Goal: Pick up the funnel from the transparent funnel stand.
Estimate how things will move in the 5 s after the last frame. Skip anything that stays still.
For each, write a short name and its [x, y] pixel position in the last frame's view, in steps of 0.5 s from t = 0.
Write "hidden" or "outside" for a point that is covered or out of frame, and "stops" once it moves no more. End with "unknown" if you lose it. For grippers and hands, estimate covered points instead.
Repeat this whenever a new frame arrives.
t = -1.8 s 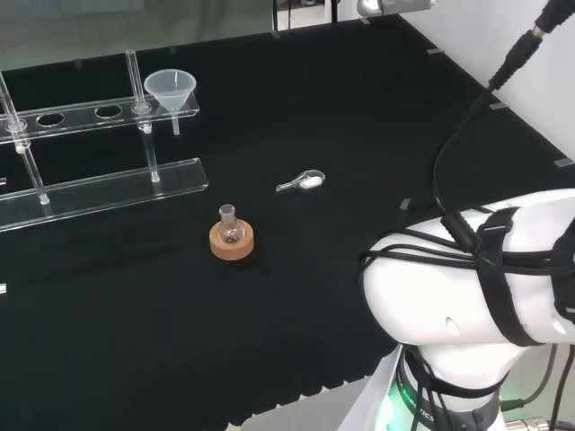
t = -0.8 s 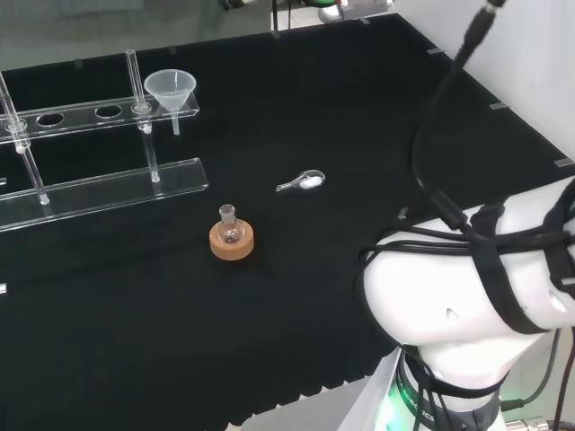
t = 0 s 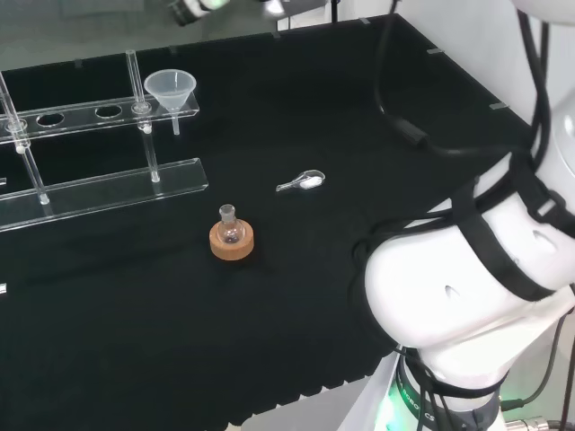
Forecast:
robot's hand: outside outside [133, 11] [133, 19] [140, 34] [133, 58] [143, 65] [141, 76] [140, 86] [143, 90] [150, 90]

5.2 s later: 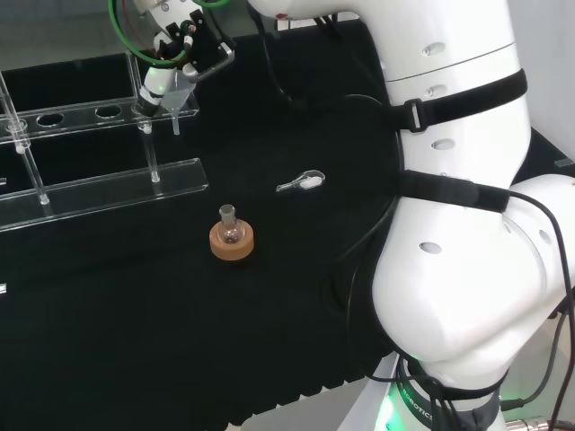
translucent plastic funnel: [171, 95] [171, 95] [171, 95] [171, 95] [171, 95] [171, 94] [170, 94] [170, 93] [169, 88] [167, 81] [166, 70]
robot's hand: [152, 90] [153, 90] [156, 95] [159, 94] [170, 95] [171, 95] [173, 98] [175, 97] [174, 95] [174, 85] [172, 77]

